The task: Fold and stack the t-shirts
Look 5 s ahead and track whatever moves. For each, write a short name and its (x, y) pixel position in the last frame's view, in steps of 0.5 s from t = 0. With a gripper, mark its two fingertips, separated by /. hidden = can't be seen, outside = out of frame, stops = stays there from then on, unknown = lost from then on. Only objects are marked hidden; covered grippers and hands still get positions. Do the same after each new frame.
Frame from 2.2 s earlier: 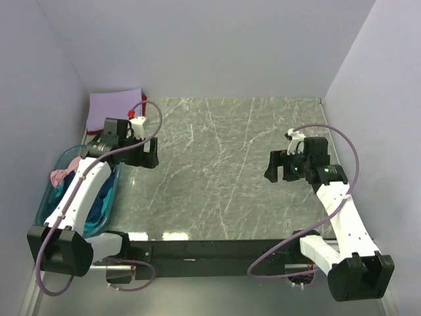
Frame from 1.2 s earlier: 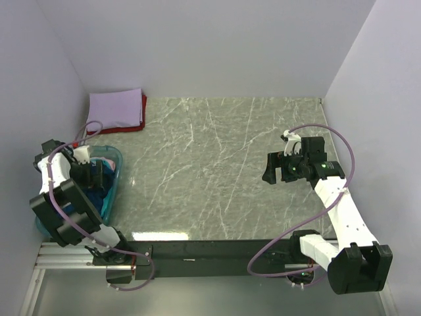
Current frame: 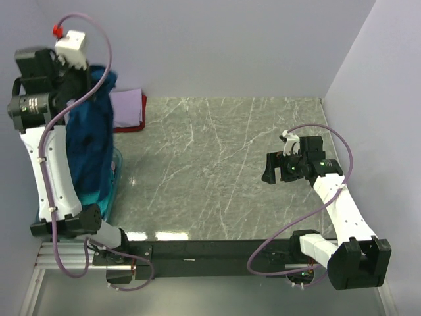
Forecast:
dark blue t-shirt: (90, 133) (187, 70) (208, 121) (224, 164) (224, 164) (222, 163) (213, 161) (208, 165) stops
robot's left gripper: (96, 85)/(96, 85) (162, 35)/(162, 35) (131, 128)/(146, 123) (155, 158)/(164, 159) (168, 176)/(178, 176) (167, 167)/(178, 167) (156, 161)/(156, 161) (148, 143)/(148, 143) (141, 141)/(151, 142) (139, 150)/(150, 150) (140, 153)/(151, 153)
robot's right gripper: (263, 178)/(280, 175) (264, 176)/(283, 174) (270, 175)/(289, 171) (254, 192)/(266, 182) (262, 209)/(269, 199) (272, 202)/(272, 202) (284, 188)/(284, 188) (286, 177)/(286, 177) (280, 158)/(290, 151) (281, 161)/(288, 159) (280, 166)/(286, 162)

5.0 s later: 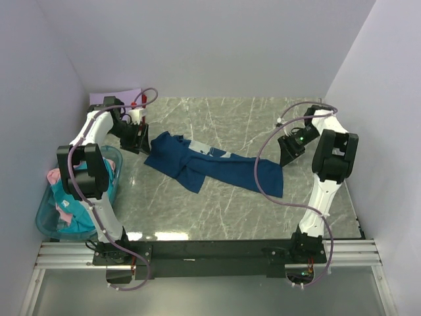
dark blue t-shirt: (210, 165) (210, 165) (210, 165) (211, 165) (212, 165) (213, 163) (214, 144) (209, 119) (219, 163) (227, 201) (224, 189)
robot's left gripper: (140, 153)/(151, 153) (140, 157)/(151, 157) (141, 158)/(151, 158) (137, 157)/(147, 156) (141, 162)/(149, 162) (148, 159)/(148, 159) (126, 104)/(126, 104) (86, 62)/(86, 62) outside (93, 102)/(93, 102) (137, 121)/(137, 121)
robot's right gripper: (280, 166)/(286, 163) (277, 168)/(281, 165) (277, 172)/(278, 171) (282, 164)/(282, 164) (285, 164)/(285, 164) (287, 160)/(287, 160) (302, 128)/(302, 128) (343, 90)/(343, 90) outside (335, 115)/(335, 115) (298, 137)/(298, 137)

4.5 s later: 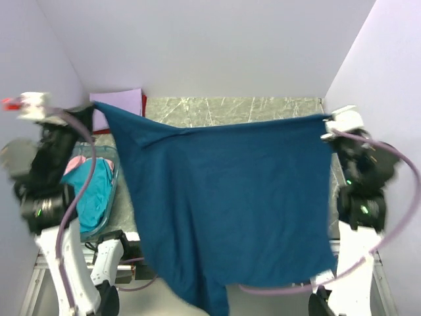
dark blue t-shirt: (227, 201) (224, 189) (220, 178) (217, 170) (216, 171) (215, 172) (214, 171) (214, 171) (214, 173) (214, 175) (214, 177)
robot's left gripper: (93, 103)/(93, 103) (137, 121)/(137, 121) (145, 105)/(145, 105) (150, 111)/(150, 111) (165, 139)/(165, 139) (154, 136)/(154, 136) (150, 125)/(150, 125) (148, 100)/(148, 100) (156, 131)/(156, 131) (161, 161)/(161, 161) (157, 163)/(157, 163)
robot's right gripper: (335, 115)/(335, 115) (298, 137)/(298, 137) (296, 122)/(296, 122) (296, 123)/(296, 123) (295, 130)/(295, 130) (291, 129)/(291, 129) (287, 122)/(287, 122) (287, 120)/(287, 120) (287, 123)/(287, 123) (287, 123)/(287, 123) (287, 129)/(287, 129)

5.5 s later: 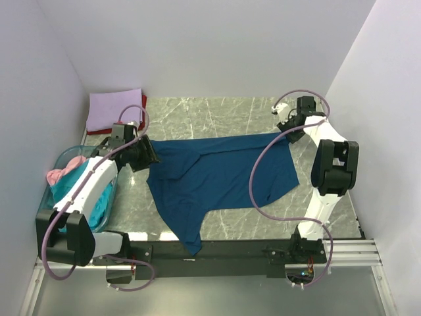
robot's left gripper: (149, 166)/(160, 161) (161, 157)/(164, 156) (165, 152)/(167, 151) (158, 139)/(167, 138) (165, 160)/(177, 162) (163, 165)/(176, 166) (163, 165)/(175, 166) (161, 167)/(172, 169) (163, 190)/(168, 196) (156, 199)/(157, 199) (157, 176)/(161, 181)
robot's right gripper: (288, 140)/(291, 138) (285, 148)/(287, 147) (280, 158)/(282, 157) (283, 149)/(287, 147) (277, 169)/(286, 166) (272, 172)/(279, 170) (282, 175)/(282, 175) (295, 199)/(297, 197) (290, 183)/(295, 180) (285, 193)/(286, 193) (286, 187)/(287, 187)

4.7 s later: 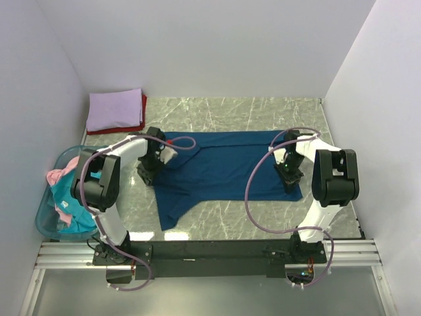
robot's left gripper: (148, 183)/(149, 185) (173, 188)/(176, 196) (183, 212)/(185, 222) (186, 211)/(186, 216) (186, 215)/(187, 219) (185, 215)/(186, 218) (184, 216)/(184, 218) (198, 213)/(199, 217) (178, 190)/(181, 194) (160, 202)/(164, 205) (155, 208)/(158, 212)
robot's right gripper: (287, 192)/(288, 192) (284, 185)/(285, 185) (282, 185)/(283, 185) (283, 185)/(284, 185) (283, 185)/(284, 185) (283, 185)/(284, 185) (283, 185)/(284, 185) (283, 185)/(284, 185) (287, 186)/(287, 186) (292, 191)/(293, 191) (296, 199)/(297, 198)

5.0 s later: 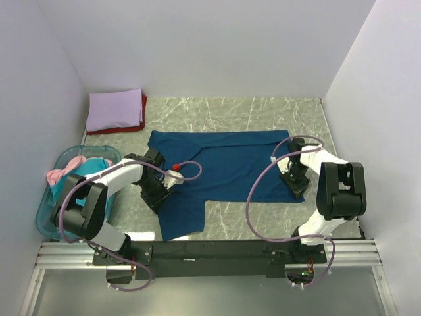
robot's left gripper: (155, 208)/(158, 213) (157, 151)/(166, 156) (156, 154)/(166, 154) (157, 156)/(167, 155) (158, 158)/(167, 157) (161, 158)/(164, 158) stops
robot's right gripper: (296, 199)/(297, 198) (292, 143)/(298, 142) (284, 144)/(292, 145) (282, 143)/(290, 144) (281, 142)/(288, 143) (283, 143)/(287, 143) (290, 144)/(291, 144) (289, 142)/(298, 138) (286, 144)/(293, 138) (290, 141)/(291, 140) (290, 141)/(290, 141)

